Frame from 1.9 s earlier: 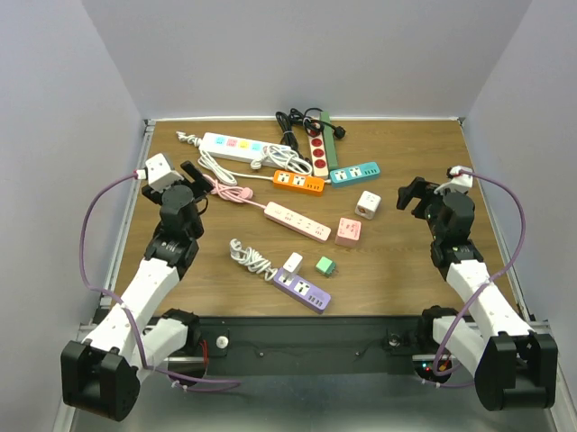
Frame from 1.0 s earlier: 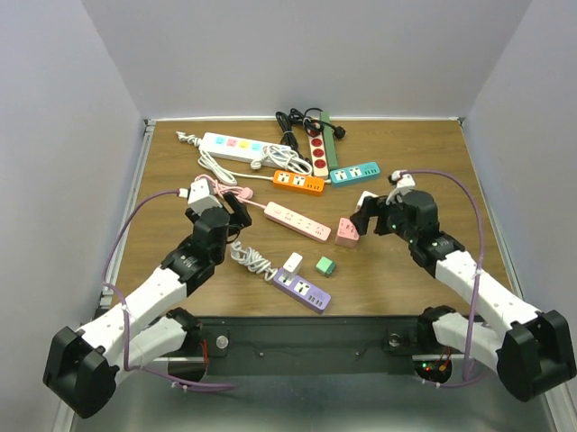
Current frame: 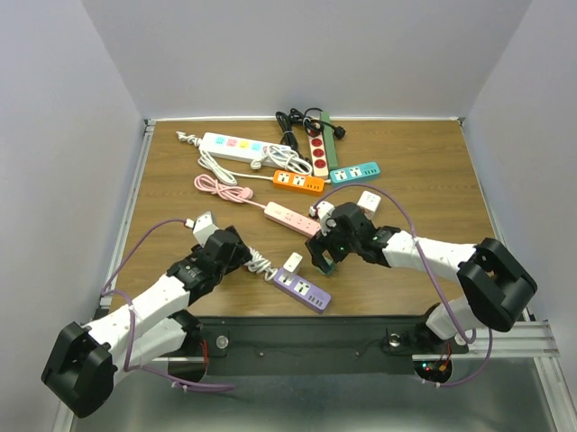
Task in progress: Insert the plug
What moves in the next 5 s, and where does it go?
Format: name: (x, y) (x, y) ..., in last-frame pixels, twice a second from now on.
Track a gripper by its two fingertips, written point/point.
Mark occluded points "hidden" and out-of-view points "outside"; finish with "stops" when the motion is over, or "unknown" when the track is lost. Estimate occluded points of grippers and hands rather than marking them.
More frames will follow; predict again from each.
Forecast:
green plug adapter: (325, 266) (328, 267) (330, 267) hidden hidden (301, 203) (294, 201) hidden (305, 219) (307, 230) (308, 232)
purple power strip: (302, 290) (308, 287) (310, 285) (293, 269) (278, 256) (277, 260) stops
white charger block: (292, 264) (298, 262) (301, 261) (295, 246) (289, 236) (287, 238) (287, 239) (287, 239) (287, 239) hidden hidden
robot's left gripper: (225, 260)/(247, 249) (238, 254)/(255, 246) (246, 250)/(252, 247) (249, 217)/(254, 215) (237, 183)/(261, 179) (254, 193)/(276, 194) (277, 201)/(296, 204) (294, 202)/(300, 204) (300, 215)/(305, 221) (307, 231)/(309, 239) (307, 231)/(309, 239)
robot's right gripper: (311, 262)/(329, 243) (313, 267)/(325, 252) (314, 264)/(322, 255) (318, 234)/(330, 227) (321, 213)/(335, 210) (303, 190)/(317, 189) (289, 188)/(301, 188) (286, 191)/(298, 191) (311, 180)/(331, 171) (313, 227)/(312, 206) (312, 243)/(308, 229)

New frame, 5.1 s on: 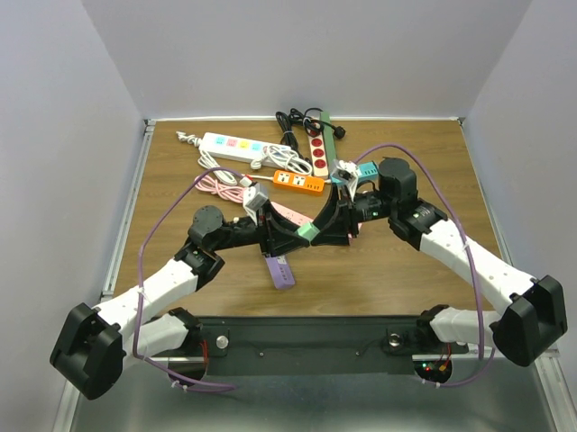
green plug adapter: (308, 232) (307, 235) (312, 222) (310, 229) (309, 236) (307, 243) (306, 249) (299, 250) stops
robot's left gripper: (307, 232)/(309, 240) (307, 235)/(308, 243) (287, 232)/(299, 241) (254, 246)/(270, 245) (254, 249)/(267, 248) (257, 246)/(270, 244) (261, 247)/(273, 245) (265, 248)/(275, 246) stops
robot's right gripper: (310, 243)/(307, 231) (307, 241)/(306, 233) (311, 227)/(314, 220) (308, 232)/(312, 229) (306, 239)/(312, 236) (305, 241)/(310, 239) (303, 252)/(308, 250) (297, 250)/(302, 248) (293, 253)/(299, 251) stops

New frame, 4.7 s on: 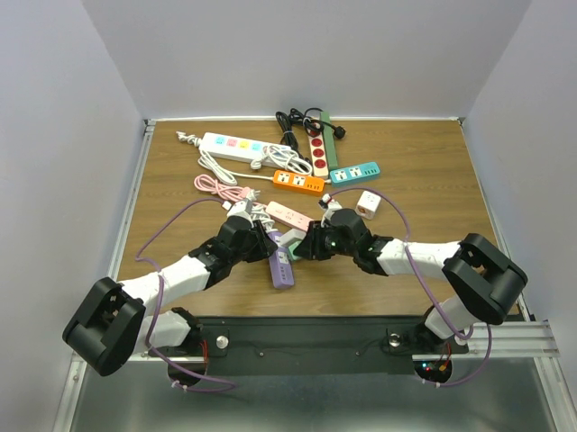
robot's right gripper: (292, 252)/(298, 251) (294, 254)/(299, 253) (292, 254)/(298, 253) (291, 254)/(297, 253) (288, 255)/(294, 254) (287, 253)/(294, 251) (283, 253)/(291, 250) (282, 251)/(290, 248) (282, 252)/(290, 249) (279, 256)/(287, 253) (280, 258)/(288, 255)

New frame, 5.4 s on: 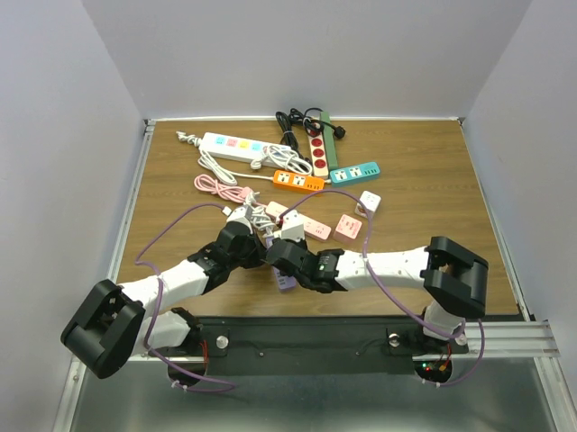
green plug adapter: hidden hidden hidden hidden hidden (287, 253) (274, 258) (263, 261) stops
purple power strip: (280, 263) (282, 262) (284, 261) (286, 259) (285, 260) (285, 260) (272, 264) (260, 267) stops
white charger block: (284, 238) (285, 237) (287, 235) (288, 234) (288, 235) (288, 235) (279, 240) (271, 246) stops
robot's left gripper: (270, 255)/(270, 255) (270, 255)/(270, 255) (274, 251)/(274, 251) (264, 259)/(267, 258) (253, 246)/(265, 243) (240, 222)/(255, 218) (233, 220)/(248, 217) (235, 213)/(254, 210) (312, 202)/(334, 207) (335, 212)/(361, 223) (334, 218)/(359, 231)
robot's right gripper: (279, 259)/(287, 256) (280, 261)/(289, 258) (285, 274)/(309, 264) (304, 239)/(336, 234) (311, 253)/(340, 246) (300, 261)/(327, 252) (270, 269)/(296, 256) (285, 259)/(313, 247) (373, 204)/(402, 212) (386, 200)/(414, 209) (386, 200)/(413, 209)

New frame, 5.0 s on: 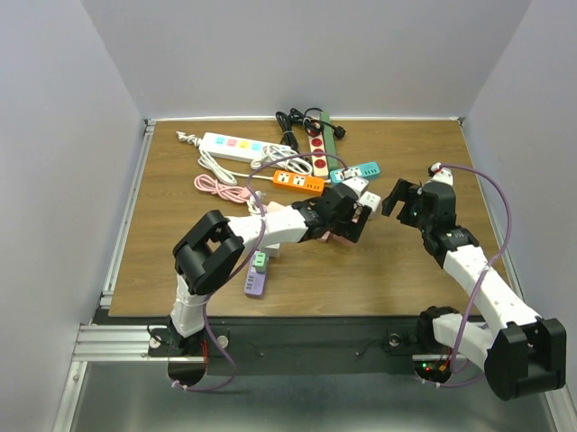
pink cube adapter: (344, 231) (343, 231) (337, 213) (329, 193) (329, 178) (342, 177) (352, 178) (354, 176) (357, 175) (354, 174) (355, 166)
robot's left gripper: (334, 218)/(359, 231) (341, 224)/(358, 234) (335, 199)/(352, 208) (322, 169)/(335, 184) (317, 169)/(330, 190) (329, 168)/(341, 193) (339, 169)/(350, 194) (343, 165)/(354, 190) (346, 164)/(356, 190) (340, 167)/(353, 193) (325, 183)/(341, 205)
robot's right gripper: (386, 200)/(413, 209) (382, 200)/(410, 208) (373, 177)/(398, 180) (361, 151)/(378, 151) (351, 162)/(356, 175) (349, 161)/(351, 181) (357, 149)/(351, 171) (357, 162)/(351, 183) (357, 165)/(352, 180) (355, 164)/(351, 176) (352, 158)/(353, 166)

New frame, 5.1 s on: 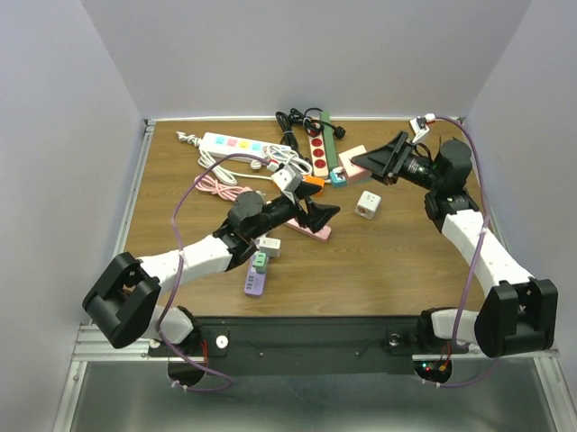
pink cube adapter: (355, 165) (367, 170) (365, 175) (364, 177) (363, 178) (364, 179) (365, 180) (364, 185) (364, 194) (359, 204) (354, 211)
pink power strip: (298, 221) (298, 221) (298, 221) (298, 221) (298, 221) (299, 221) (301, 220) (303, 221) (312, 260) (310, 282) (307, 292)
robot's left gripper: (322, 187)/(339, 206) (317, 194)/(339, 194) (301, 222)/(324, 215) (299, 227)/(320, 214) (299, 227)/(321, 211) (298, 234)/(320, 218) (303, 232)/(318, 221) (302, 233)/(318, 225) (302, 269)/(321, 271) (309, 299)/(326, 308) (285, 296)/(305, 304)
robot's right gripper: (353, 157)/(356, 164) (362, 165)/(375, 169) (360, 172)/(374, 173) (358, 174)/(372, 175) (358, 174)/(371, 173) (358, 177)/(372, 176) (360, 176)/(373, 175) (359, 181)/(372, 180) (359, 192)/(372, 192) (356, 201)/(369, 199) (341, 213)/(354, 208)

